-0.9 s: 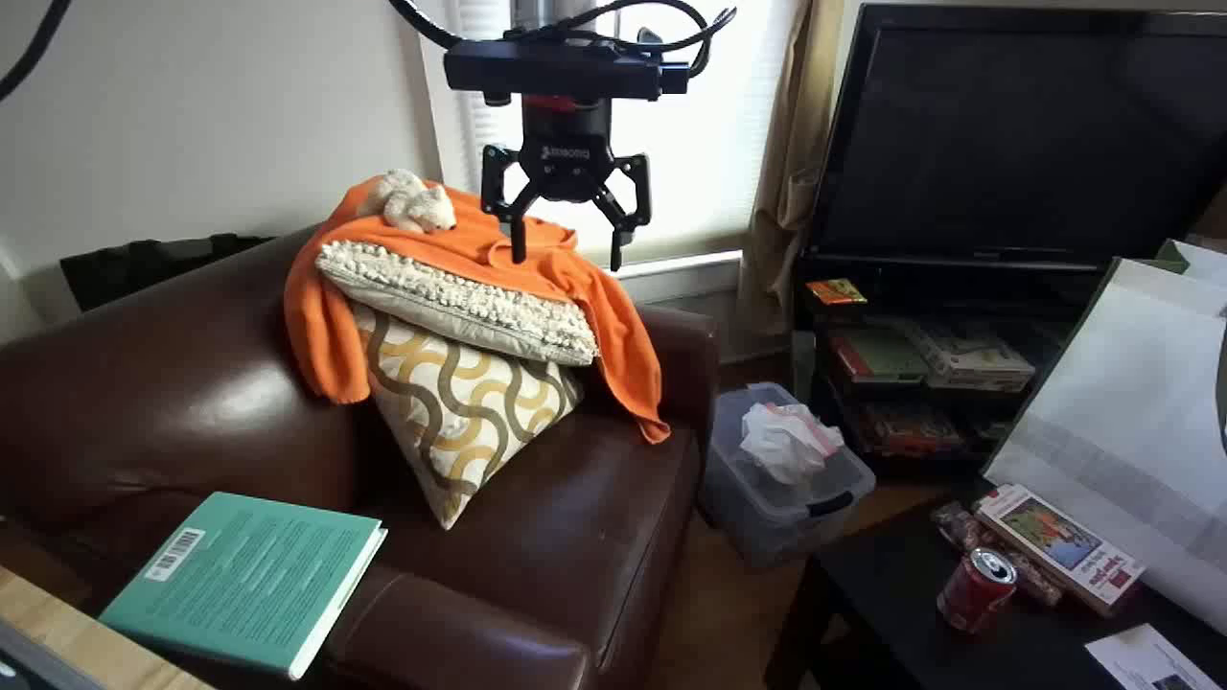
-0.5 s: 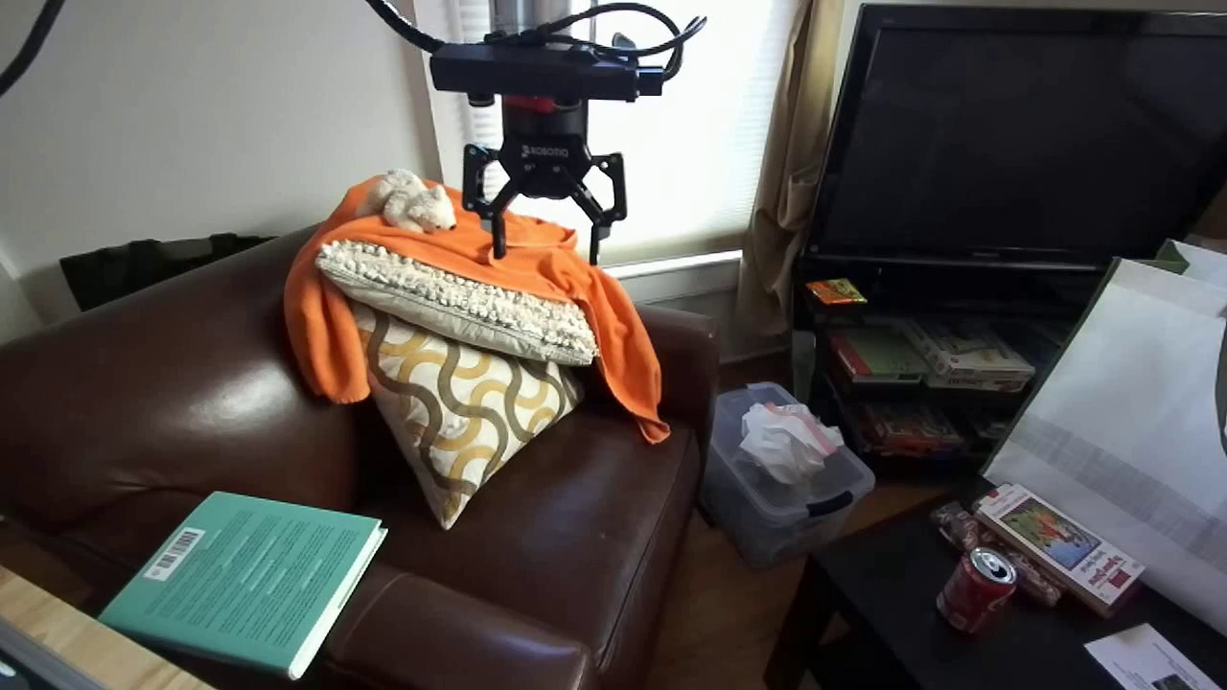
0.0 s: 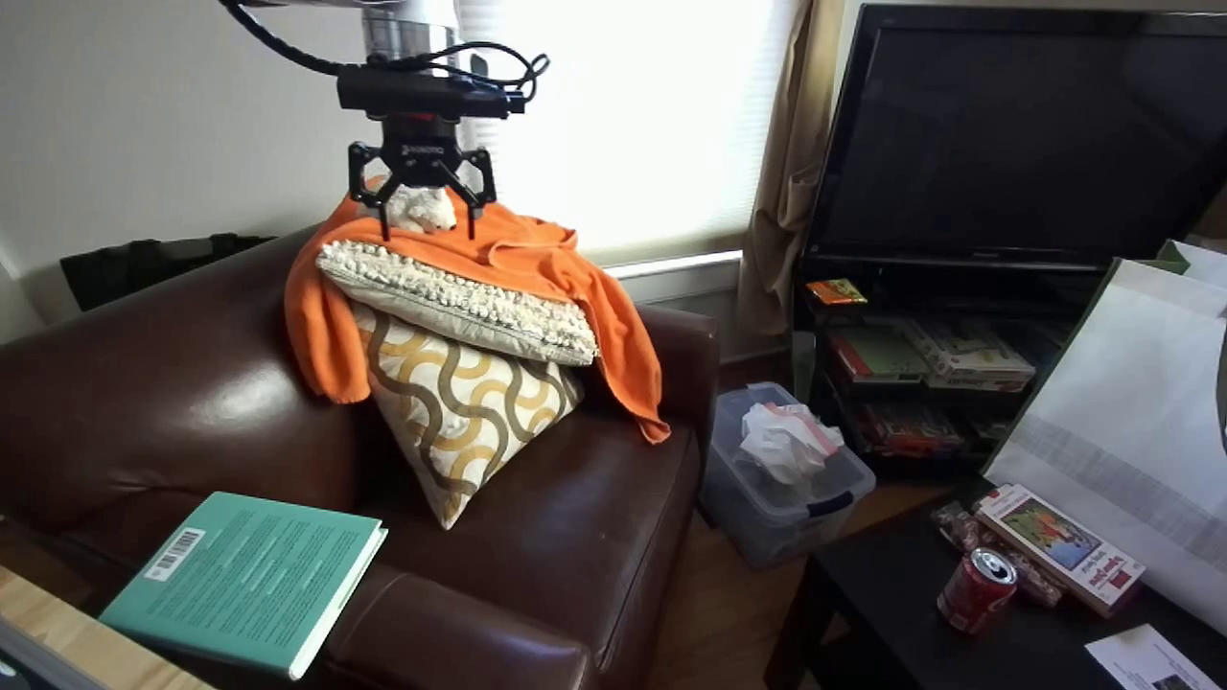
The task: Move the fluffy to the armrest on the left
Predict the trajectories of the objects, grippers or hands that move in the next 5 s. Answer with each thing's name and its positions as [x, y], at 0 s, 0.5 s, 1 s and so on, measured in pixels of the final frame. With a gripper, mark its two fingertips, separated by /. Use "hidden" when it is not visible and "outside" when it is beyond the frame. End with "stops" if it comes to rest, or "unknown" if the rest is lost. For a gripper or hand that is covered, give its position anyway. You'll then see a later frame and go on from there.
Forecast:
white plush bear: [406, 201] [406, 201] [406, 201] [406, 201] [407, 201] [408, 201] [409, 201] [404, 187] [383, 142] [347, 105] [320, 82]
gripper: [468, 237]/[391, 240] [430, 156]/[367, 170] [438, 160]/[379, 172] [417, 179]/[361, 191] [422, 171]/[372, 185] [431, 206]/[396, 212] [419, 204]/[411, 205] [415, 192]/[409, 193] [389, 141]/[383, 142] [348, 103]/[341, 105] [326, 76]/[318, 79]

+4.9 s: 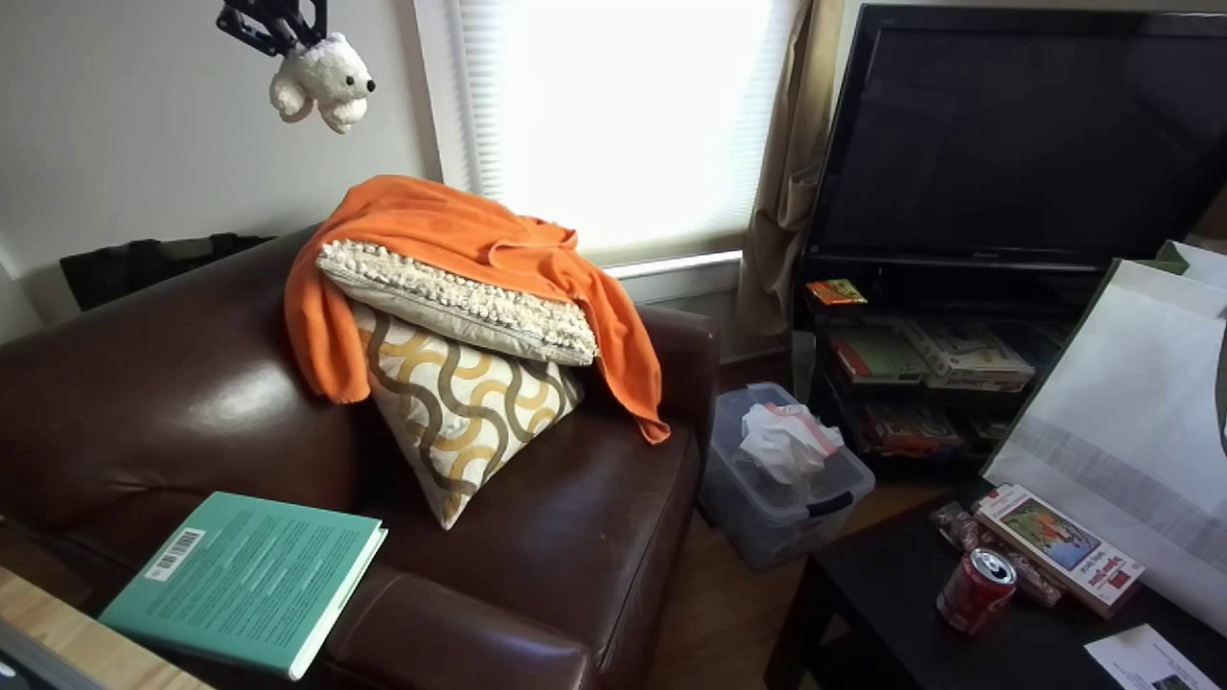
white plush bear: [320, 81] [320, 86] [314, 111] [230, 167] [224, 169] [223, 170] [169, 185] [103, 202] [65, 214] [69, 224] [84, 254]
gripper: [328, 77]/[321, 80] [329, 80]/[322, 83] [322, 107]/[314, 111] [234, 162]/[225, 164] [230, 163]/[220, 166] [230, 164]/[220, 166] [126, 176]/[115, 177] [63, 206]/[50, 208] [64, 206]/[52, 207] [73, 215]/[61, 217] [87, 244]/[76, 246]

